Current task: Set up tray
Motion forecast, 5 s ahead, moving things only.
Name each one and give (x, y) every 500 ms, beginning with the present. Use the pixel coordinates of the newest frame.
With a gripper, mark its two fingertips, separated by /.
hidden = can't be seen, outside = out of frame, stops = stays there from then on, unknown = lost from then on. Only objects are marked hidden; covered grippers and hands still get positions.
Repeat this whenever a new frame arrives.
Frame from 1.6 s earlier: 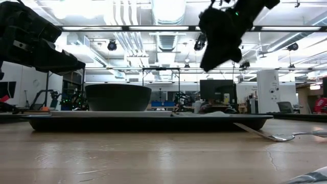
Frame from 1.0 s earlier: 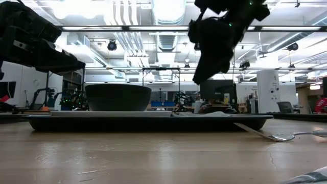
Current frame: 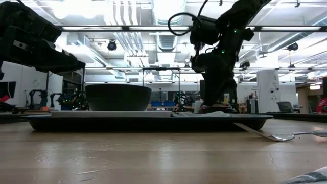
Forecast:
robot's right gripper: (207, 105)/(209, 106) (208, 106)/(210, 107) (207, 106)/(208, 107) (204, 104)/(206, 106) (213, 111)/(215, 112) (215, 130)/(216, 130) (208, 122)/(208, 122) (210, 123)/(210, 123) (214, 120)/(214, 119) (208, 108)/(209, 108) (207, 105)/(208, 105)

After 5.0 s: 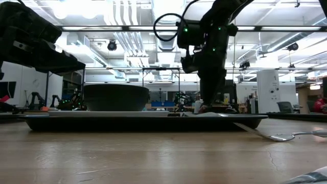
metal fork: (295, 134) (295, 134) (295, 134) (295, 134) (295, 134) (295, 134) (295, 134) (295, 134) (297, 131) (302, 124) (307, 116)
robot's right gripper: (207, 105)/(208, 105) (215, 97)/(215, 98) (224, 92)/(224, 94) (231, 91)/(231, 93) (284, 88)/(278, 92) (322, 78)/(293, 91) outside/(321, 98) outside/(318, 127) outside outside outside

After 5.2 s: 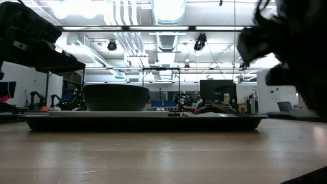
metal fork: (309, 113) (277, 110) (245, 106) (214, 102) (210, 107) (207, 113) (205, 116) stops
robot's right gripper: (325, 120)/(324, 120) (255, 79)/(255, 79) (232, 100)/(233, 100) (203, 103)/(204, 103) (203, 116)/(204, 116) (204, 120)/(205, 121) (206, 120)/(208, 121) (202, 119)/(211, 121) (191, 106)/(199, 109) (183, 110)/(190, 112) (183, 119)/(191, 122)

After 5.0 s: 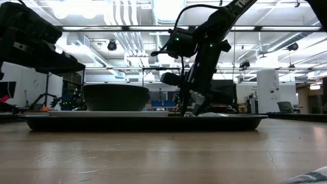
metal table knife: (316, 177) (316, 177) (316, 177) (316, 177) (316, 177) (316, 177) (316, 177) (316, 177) (316, 177) (316, 177) (314, 160)
robot's right gripper: (183, 119)/(191, 122) (178, 92)/(185, 95) (179, 80)/(184, 83) (192, 69)/(197, 76) (217, 57)/(213, 74) outside/(301, 90) outside outside outside outside outside

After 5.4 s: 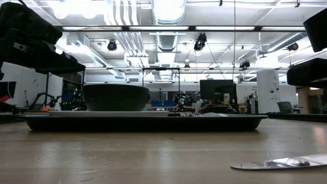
metal table knife: (315, 160) (296, 134) (298, 117) (240, 94) (219, 92) (220, 96) (223, 99) (226, 109) (228, 117) stops
robot's right gripper: outside outside outside (249, 96)/(249, 97) (225, 96)/(226, 96) (222, 97)/(223, 97) (221, 100)/(223, 100) (226, 111)/(227, 111) (227, 120)/(228, 120) (225, 122)/(227, 122) (217, 122)/(226, 123)

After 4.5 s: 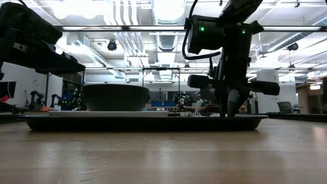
robot's right gripper: (225, 122)/(227, 122) (217, 122)/(226, 123) (213, 118)/(226, 119) (209, 101)/(217, 102) (213, 96)/(218, 98) (219, 95)/(221, 97) (248, 89)/(244, 93) (305, 83)/(291, 88) outside outside outside

